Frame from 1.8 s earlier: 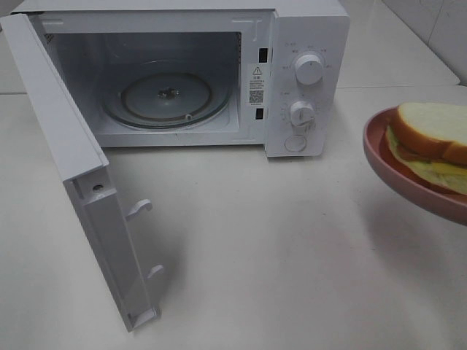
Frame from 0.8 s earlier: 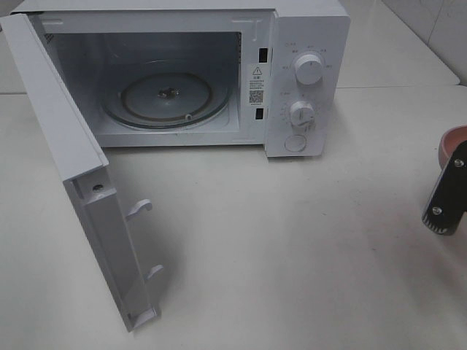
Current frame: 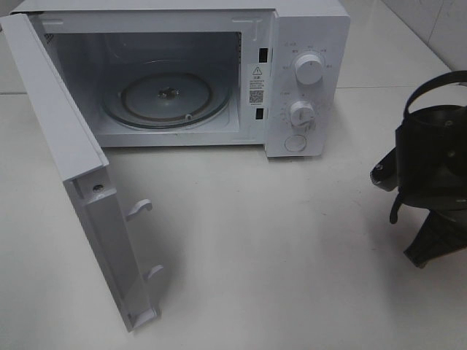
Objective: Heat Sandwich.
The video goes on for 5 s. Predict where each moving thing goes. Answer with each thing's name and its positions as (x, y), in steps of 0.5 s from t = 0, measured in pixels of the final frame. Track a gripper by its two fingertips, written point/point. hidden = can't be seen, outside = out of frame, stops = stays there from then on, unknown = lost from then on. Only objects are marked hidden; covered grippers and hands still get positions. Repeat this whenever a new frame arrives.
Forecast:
right gripper: outside (464, 215)/(460, 232) (454, 227)/(445, 249) (452, 226)/(443, 249) (450, 223)/(435, 250) (442, 213)/(409, 255) (432, 206)/(406, 245) (444, 182)/(436, 217) outside outside outside

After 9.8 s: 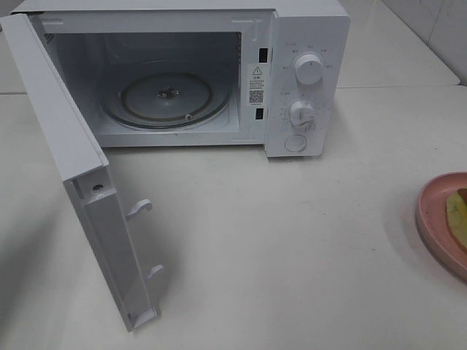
white microwave door: (80, 166) (89, 162) (100, 157) (138, 125) (150, 96) (151, 89) stops
left gripper: outside outside (60, 132)/(62, 142) (123, 112)/(126, 121) (184, 90)/(189, 97) (218, 82)/(224, 88) (220, 82)/(226, 88) (210, 108)/(214, 116) (191, 152)/(191, 163) (98, 183)/(93, 197) outside

